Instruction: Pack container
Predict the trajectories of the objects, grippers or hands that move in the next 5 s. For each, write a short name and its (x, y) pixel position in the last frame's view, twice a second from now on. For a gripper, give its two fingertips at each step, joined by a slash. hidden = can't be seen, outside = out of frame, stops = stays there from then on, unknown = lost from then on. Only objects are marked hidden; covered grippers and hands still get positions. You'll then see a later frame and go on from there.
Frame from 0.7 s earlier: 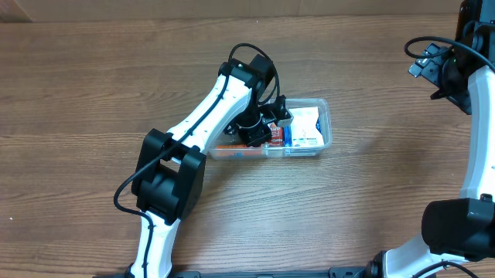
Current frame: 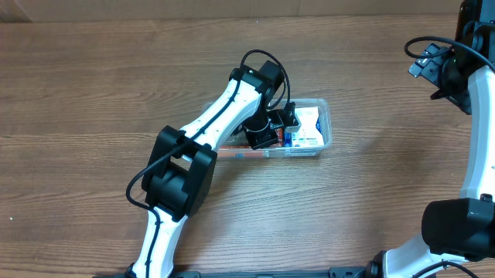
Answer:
robot's left gripper: (267, 147)/(267, 147) (273, 127)/(274, 130) (242, 88)/(275, 127) (176, 69)/(224, 102) (155, 143)/(198, 162) (148, 157)/(189, 171) (138, 158)/(181, 169) stops
robot's right gripper: (421, 75)/(460, 101) (421, 75)/(460, 101) (421, 75)/(460, 101) (421, 75)/(460, 101) (421, 75)/(460, 101) (421, 75)/(460, 101) (421, 75)/(460, 101) (421, 75)/(460, 101) (432, 50)/(471, 81) (410, 116)/(443, 136) (369, 151)/(401, 160)

